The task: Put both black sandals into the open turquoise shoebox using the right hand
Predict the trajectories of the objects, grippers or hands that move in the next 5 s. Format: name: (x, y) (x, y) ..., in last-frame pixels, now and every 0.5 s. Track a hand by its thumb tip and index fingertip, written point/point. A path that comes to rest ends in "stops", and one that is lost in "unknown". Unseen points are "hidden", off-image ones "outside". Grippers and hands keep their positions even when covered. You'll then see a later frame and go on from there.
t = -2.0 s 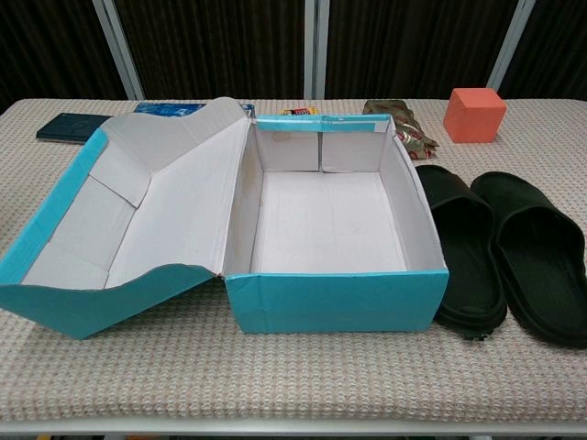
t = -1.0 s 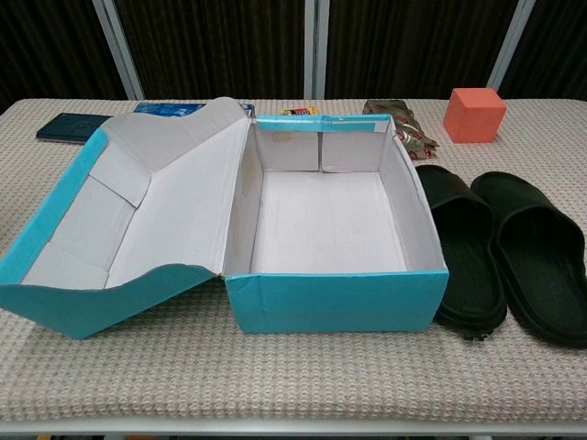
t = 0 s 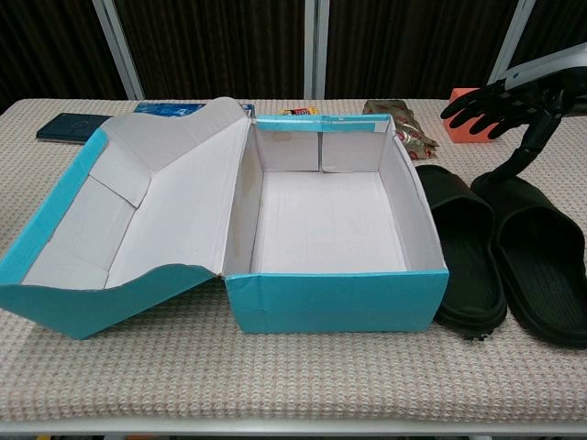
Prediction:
black sandal: (460, 249) (460, 249) (460, 249) (460, 249) (463, 245) (479, 203) (470, 139) (396, 84) (335, 94) (285, 139) (252, 171)
five-fingered robot hand: (488, 180)/(441, 116) (471, 207)/(427, 150) (465, 212)/(421, 160) (464, 210)/(418, 171) (468, 200)/(428, 165) (495, 156)/(453, 119) (493, 91)/(454, 56) (424, 41)/(386, 16) (358, 53)/(328, 21) (302, 97)/(279, 58) (267, 128)/(244, 93)

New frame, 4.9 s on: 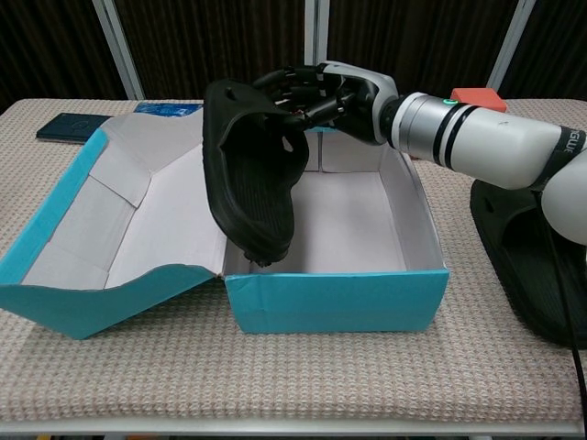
black sandal: (253, 169) (249, 177) (252, 190) (263, 201) (270, 206) stops
five-fingered robot hand: (270, 124)/(246, 89) (261, 139)/(241, 104) (268, 162)/(247, 122) (283, 182)/(259, 140) (288, 183)/(265, 141) (290, 170)/(268, 134) (344, 140)/(314, 104) (471, 110)/(432, 68) (580, 185)/(516, 129) (568, 212)/(510, 146) (551, 228)/(496, 162)

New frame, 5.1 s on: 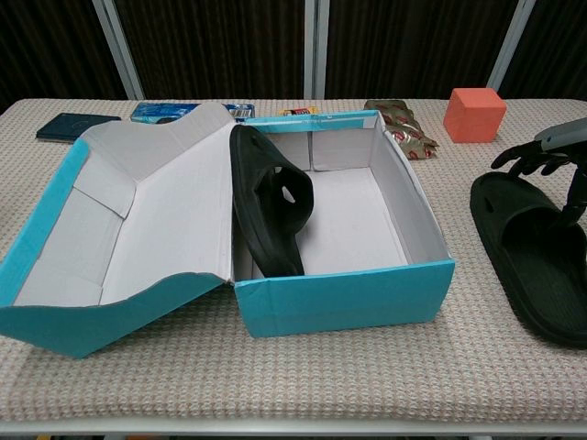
black sandal: (271, 205) (271, 205) (271, 205) (271, 205) (271, 205) (271, 205) (271, 206) (274, 208) (278, 210) stops
black sandal: (538, 257) (538, 257) (547, 249) (545, 187) (456, 127) (356, 133) (341, 162) (345, 186) (346, 196) (348, 203) (347, 203)
five-fingered robot hand: (547, 232)/(492, 167) (539, 225)/(486, 172) (548, 212)/(497, 167) (559, 135)/(507, 96) (478, 70)/(438, 28) (380, 80)/(347, 33) (360, 113)/(333, 69) (362, 142)/(331, 101) (361, 159)/(327, 117) (367, 165)/(329, 128) (363, 146)/(328, 107)

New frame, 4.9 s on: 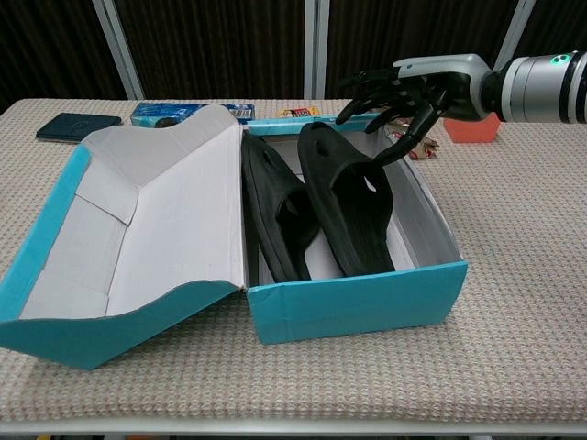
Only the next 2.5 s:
five-fingered robot hand: (373, 163)/(337, 122) (322, 76)/(292, 48) (302, 148)/(273, 122) (313, 171)/(286, 144) (335, 78)/(309, 41) (510, 102)/(466, 12)

